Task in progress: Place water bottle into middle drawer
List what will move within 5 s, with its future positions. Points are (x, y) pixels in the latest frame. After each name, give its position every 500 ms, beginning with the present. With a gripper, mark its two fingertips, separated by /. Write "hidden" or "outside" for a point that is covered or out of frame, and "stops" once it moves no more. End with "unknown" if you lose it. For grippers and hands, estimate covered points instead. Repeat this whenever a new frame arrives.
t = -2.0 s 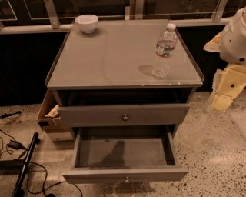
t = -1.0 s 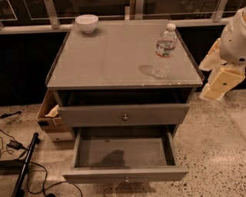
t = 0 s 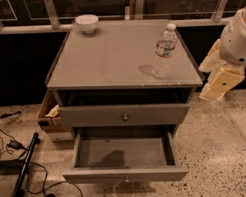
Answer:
robot gripper with yellow fingers: (204, 98)/(200, 69) (210, 105)/(213, 56) (211, 102)/(229, 55) (216, 93)/(242, 46) (219, 80)/(244, 35) (218, 70)/(244, 27) (213, 67)/(244, 23) (208, 65)/(240, 22) (198, 63)/(228, 23) (187, 62)/(216, 25) (175, 62)/(203, 27)

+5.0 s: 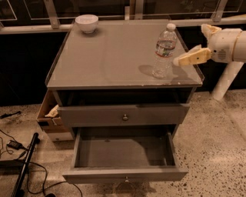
clear plastic water bottle: (165, 52) (165, 52) (165, 52) (165, 52) (164, 51) (163, 51) (163, 51) (164, 51) (166, 50) (179, 53) (183, 59)
robot gripper with yellow fingers: (175, 62)/(203, 27) (167, 62)/(193, 27) (159, 63)/(184, 28) (154, 64)/(179, 30) (152, 62)/(173, 33) (151, 57)/(168, 35) (151, 53)/(162, 38) (153, 52)/(163, 38) (156, 51)/(166, 38) (167, 55)/(178, 40) (171, 61)/(181, 46)

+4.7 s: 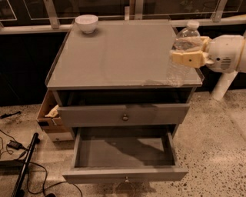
clear plastic water bottle: (184, 54) (183, 62) (181, 78) (172, 103) (167, 114) (163, 120) (155, 131) (148, 141) (145, 146) (144, 147) (143, 148)
robot gripper with yellow fingers: (171, 56)/(182, 41) (171, 64)/(181, 48) (170, 79)/(180, 65) (161, 104)/(172, 89) (158, 114)/(168, 100) (154, 121)/(164, 107) (146, 133)/(155, 119) (140, 144)/(145, 130) (137, 149)/(142, 135) (137, 151)/(141, 137) (136, 151)/(140, 137)

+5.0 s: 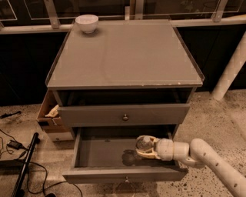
clear plastic water bottle: (143, 148) (142, 148) (139, 148) (137, 148) (136, 148) (135, 148) (134, 148) stops
robot gripper with yellow fingers: (136, 151)/(140, 137) (135, 151)/(138, 138) (132, 152)/(135, 139) (130, 152)/(133, 139) (129, 152)/(131, 139) (128, 153)/(130, 140) (127, 153)/(129, 140) (126, 154)/(129, 140) (126, 154)/(129, 140) (126, 155)/(128, 141) (128, 162)/(130, 136)

